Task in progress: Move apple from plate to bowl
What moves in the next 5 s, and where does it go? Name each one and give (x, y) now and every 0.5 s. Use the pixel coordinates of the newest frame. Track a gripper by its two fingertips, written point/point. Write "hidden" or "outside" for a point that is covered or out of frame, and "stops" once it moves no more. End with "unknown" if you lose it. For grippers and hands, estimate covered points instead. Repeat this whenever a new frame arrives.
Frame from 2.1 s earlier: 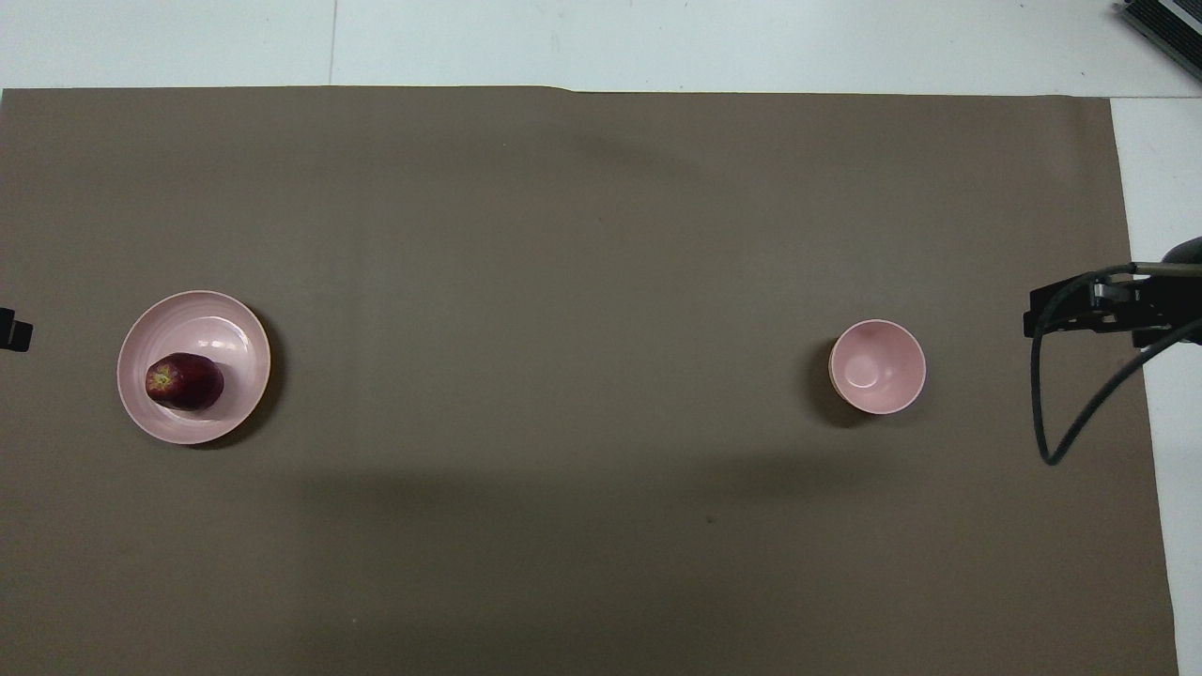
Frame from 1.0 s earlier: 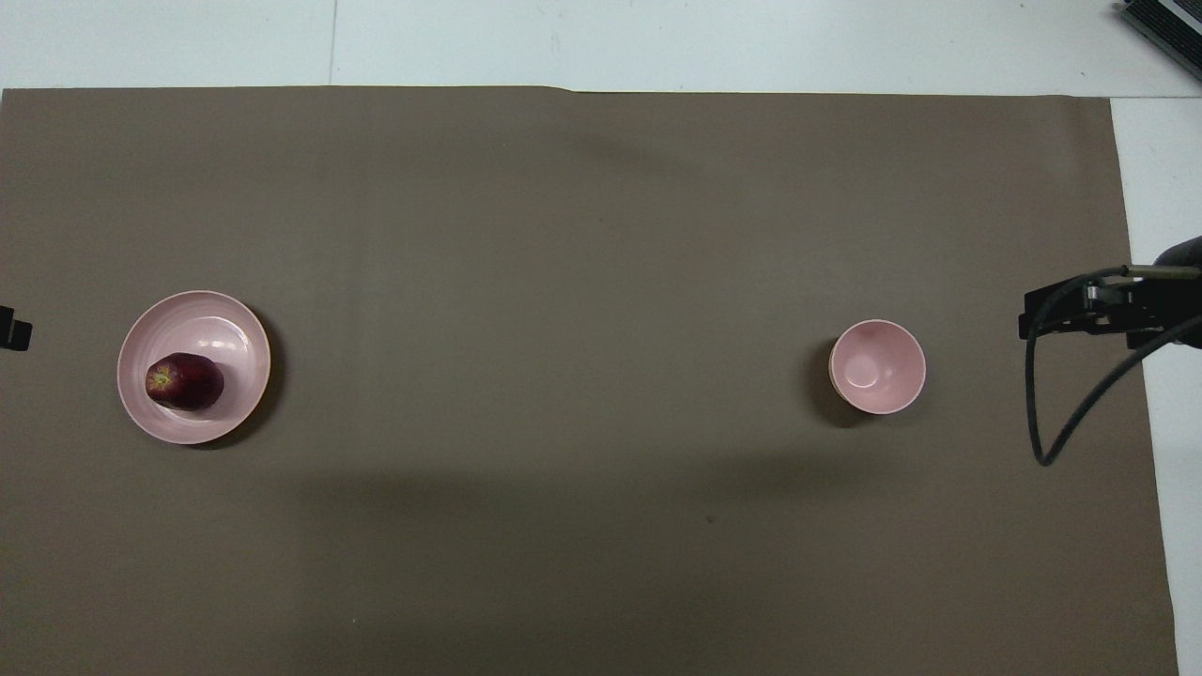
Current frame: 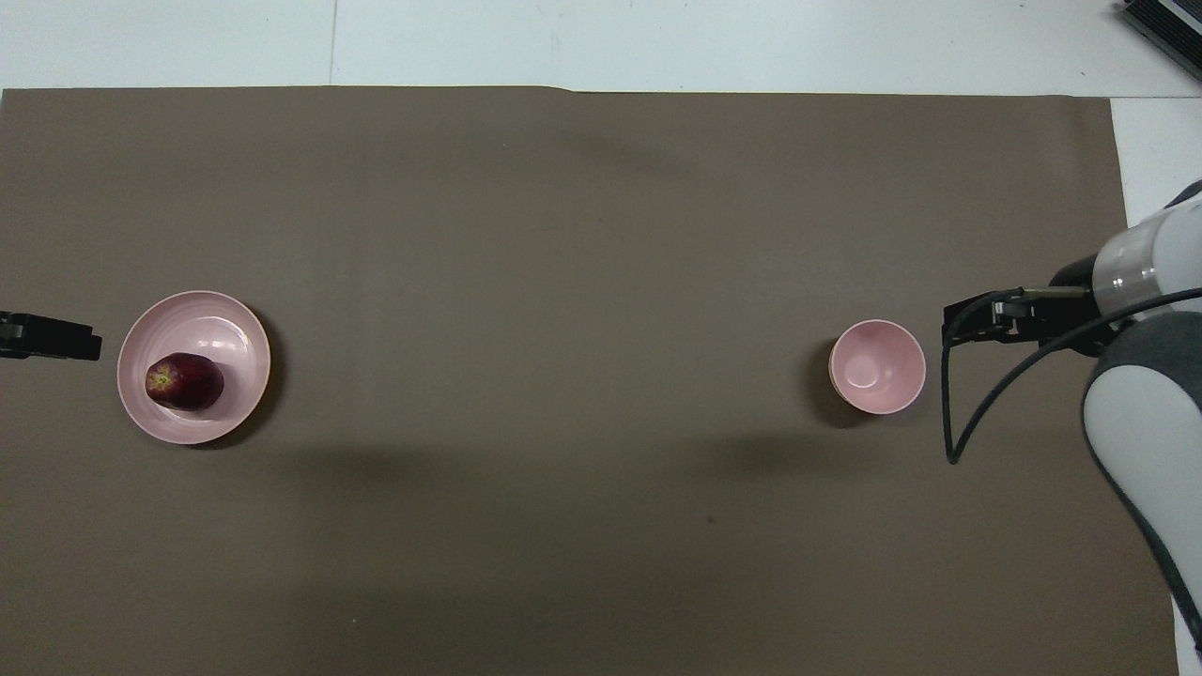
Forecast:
dark red apple: (184, 381) (184, 381) (184, 381) (184, 381) (184, 381) (184, 381) (184, 381) (179, 373) (171, 359) (305, 344) (425, 344)
robot's left gripper: (88, 347)/outside (109, 380)/(23, 354) (133, 384)/(60, 346) (176, 382)/(113, 343) (189, 383)/(132, 343) (195, 389)/(140, 349) (201, 394)/(148, 354) (197, 382)/(160, 354) (184, 364)/(142, 338) (316, 339)/(274, 328) (440, 329)/(402, 333)
robot's right gripper: (1038, 340)/(948, 335) (950, 341)/(870, 336) (857, 369)/(783, 351) (771, 391)/(711, 355) (694, 403)/(649, 353) (638, 419)/(599, 361) (614, 417)/(580, 353) (609, 411)/(576, 346) (585, 415)/(555, 347) stops

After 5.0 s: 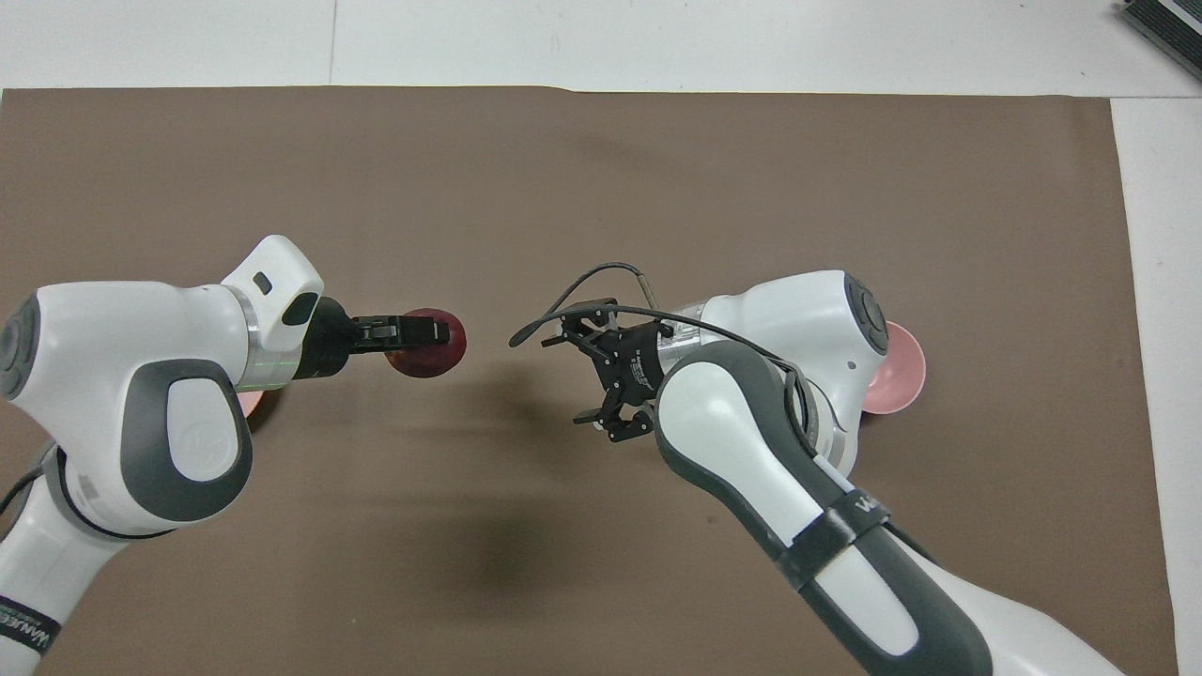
dark red apple: (426, 344) (443, 344) (512, 358) (523, 362) (534, 365) (546, 364) (557, 358) (574, 353) (626, 355) (696, 353) (760, 342)
robot's left gripper: (441, 329)/(403, 333) (511, 332)/(474, 339) (528, 346)/(490, 352) (529, 343)/(491, 351) (558, 351)/(520, 358) (560, 350)/(520, 357) (567, 355)/(509, 364) (532, 368)/(471, 370) (387, 352)/(318, 344) (223, 314)/(135, 305) (67, 320)/outside
robot's right gripper: (578, 415)/(548, 346) (580, 413)/(544, 349) (589, 400)/(556, 333) (574, 400)/(544, 329) (542, 405)/(519, 339) (542, 401)/(522, 340) (557, 384)/(542, 331) (592, 376)/(573, 324) (661, 366)/(623, 329) (738, 352)/(687, 341) (830, 322)/(780, 327)

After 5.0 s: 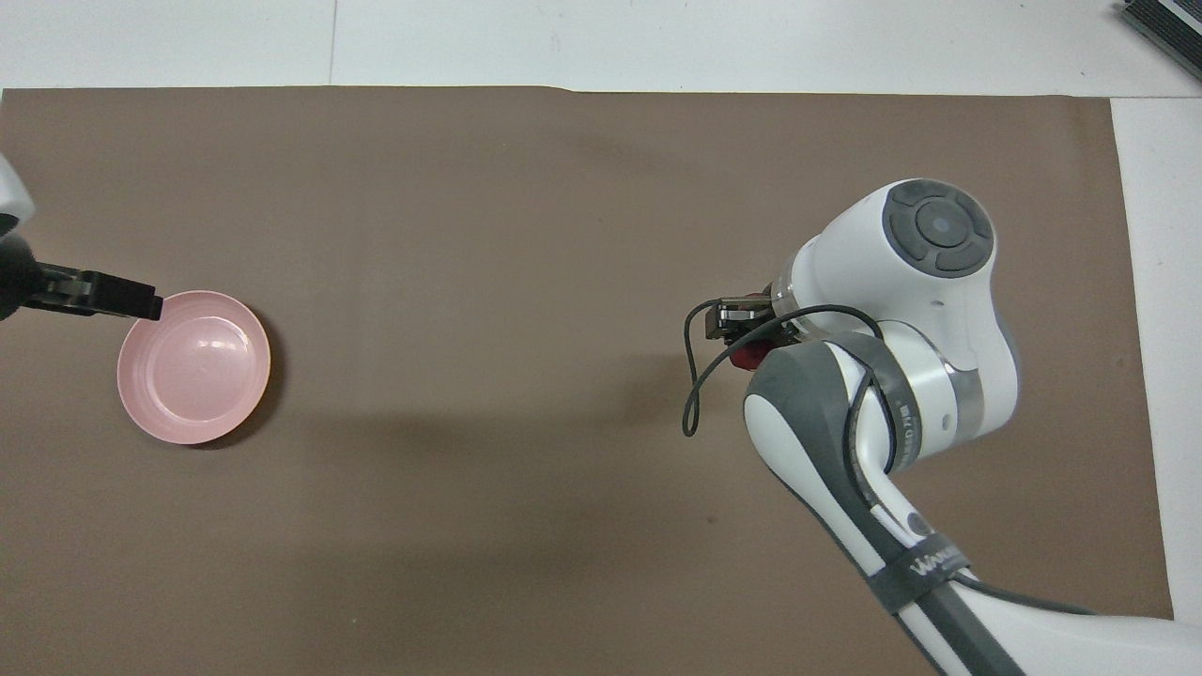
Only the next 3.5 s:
dark red apple: (761, 342) (893, 331) (890, 342) (873, 361) (866, 368) stops
robot's right gripper: (831, 322)/(780, 327) (916, 331)/(868, 340) (908, 358)/(861, 367) (891, 362)/(846, 369) (935, 322)/(864, 330) (1029, 290)/(945, 295) (1118, 330)/(1017, 327) (1130, 326)/(1028, 323)

